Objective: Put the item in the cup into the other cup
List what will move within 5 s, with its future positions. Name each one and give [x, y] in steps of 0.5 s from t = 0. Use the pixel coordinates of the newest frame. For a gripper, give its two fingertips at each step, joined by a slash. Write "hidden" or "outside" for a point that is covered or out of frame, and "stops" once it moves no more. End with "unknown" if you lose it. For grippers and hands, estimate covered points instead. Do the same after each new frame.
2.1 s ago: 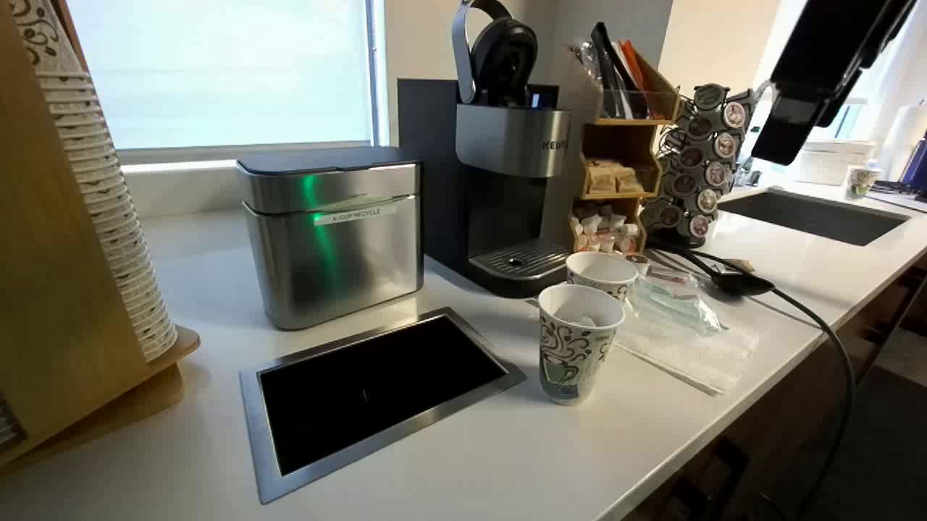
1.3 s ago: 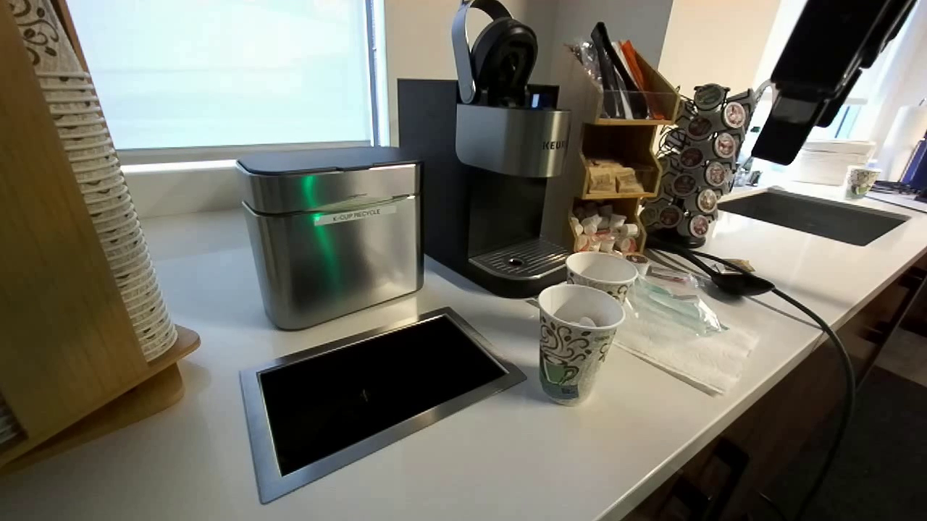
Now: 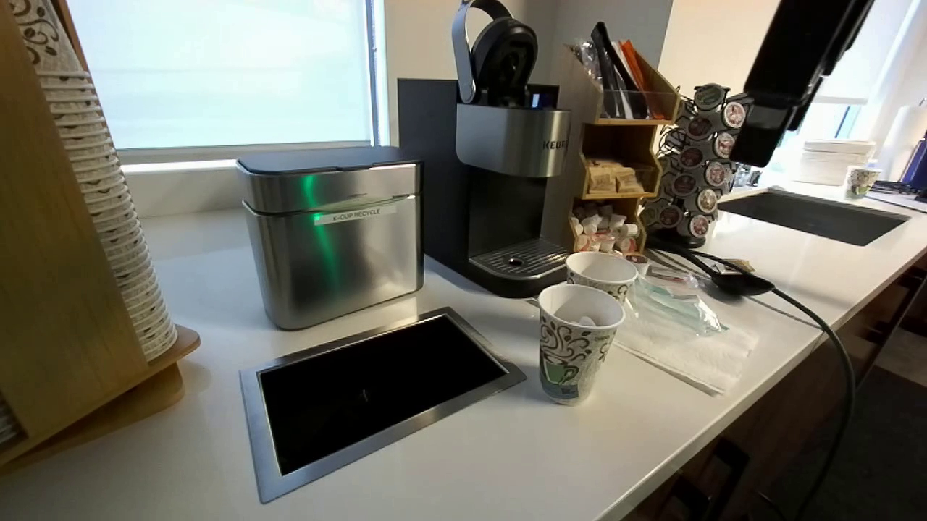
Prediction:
patterned paper cup: [577, 342] [577, 342] [577, 342] [577, 342] [577, 342] [577, 342] [577, 342] [572, 337] [556, 311] [597, 251] [600, 227]
gripper: [778, 127]/[749, 161] [691, 148]/[679, 173] [672, 167]/[658, 196] [637, 223]/[621, 262] [615, 261]/[604, 303] [592, 319]/[590, 372] [574, 316]/[579, 362] [564, 328]/[565, 338] [544, 297]/[544, 299] [607, 231]/[606, 232] [634, 170]/[635, 171]

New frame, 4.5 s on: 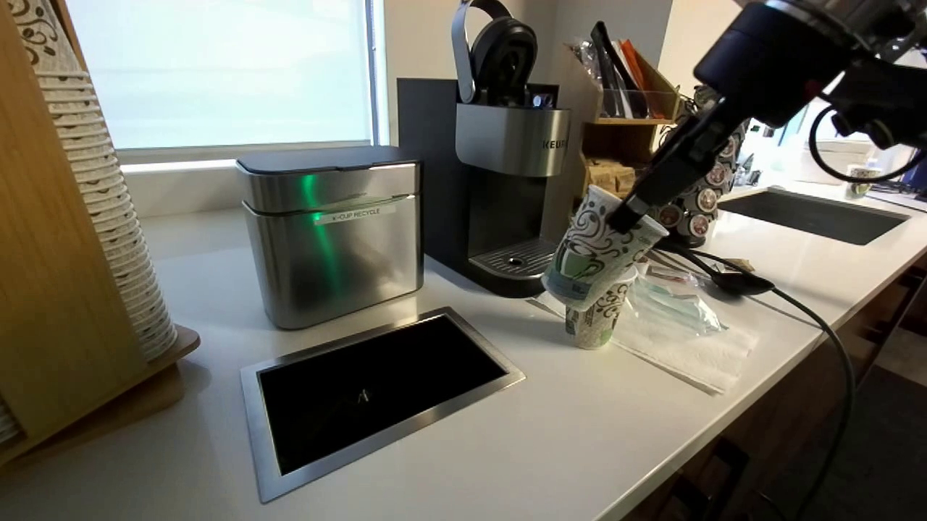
patterned paper cup: [600, 247] [600, 226] [601, 207] [607, 207] [645, 208] [666, 205] [645, 159] [621, 136] [615, 141] [624, 160] [612, 177]
gripper: [612, 228]/[611, 229] [634, 168]/[634, 168] [635, 182]/[636, 181] [637, 181]/[639, 180] [700, 185]/[703, 184] [709, 181]/[713, 181] [694, 128]/[698, 127] [665, 109]/[668, 106] [657, 115]/[660, 113] [668, 139]/[671, 136] [648, 160]/[651, 157]

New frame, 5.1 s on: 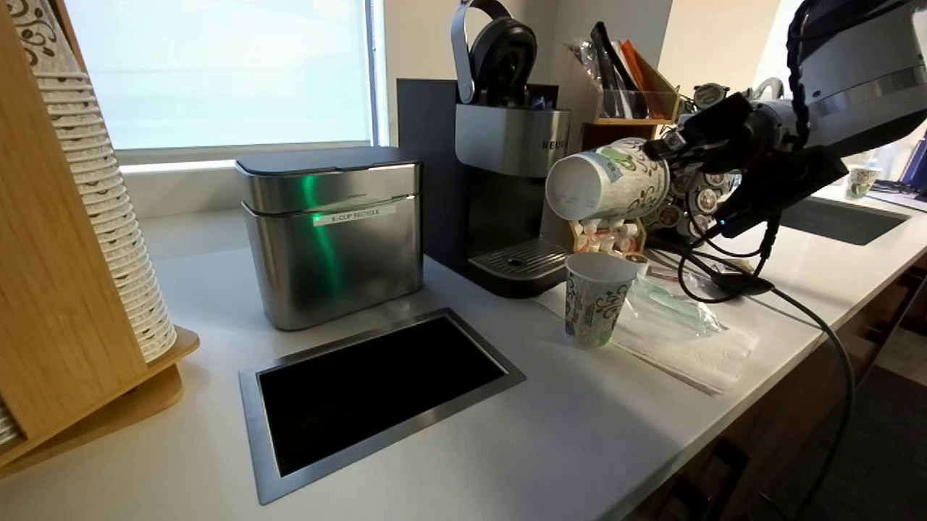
patterned paper cup: [610, 179] [607, 178] [621, 167] [636, 154] [652, 142] [755, 179] [762, 194] [778, 203] [796, 211] [814, 219] [802, 227]
gripper: [645, 161]/[648, 159] [643, 158]/[646, 155] [647, 149]/[649, 146] [647, 136]/[649, 133] [690, 115]/[693, 112] [797, 144]/[802, 141] [812, 156]/[816, 155] [739, 171]/[741, 171] [772, 162]/[773, 162] [832, 196]/[833, 196] [822, 208]/[822, 208]

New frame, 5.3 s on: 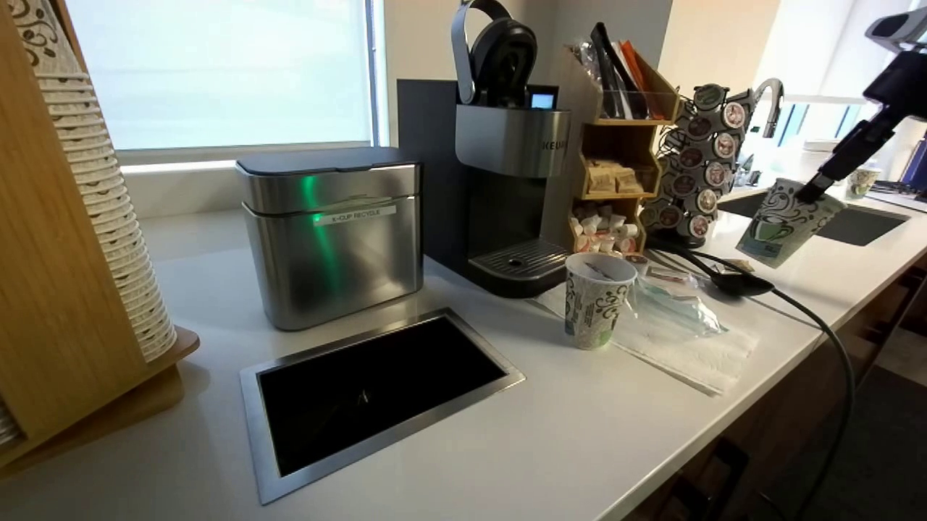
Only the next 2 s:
patterned paper cup: [788, 223] [746, 236] [732, 246] [721, 255] [711, 263]
gripper: [803, 202]/[803, 202] [749, 213]/[749, 213] [730, 225]/[729, 226] [721, 228]/[716, 234] [721, 194]/[710, 206]

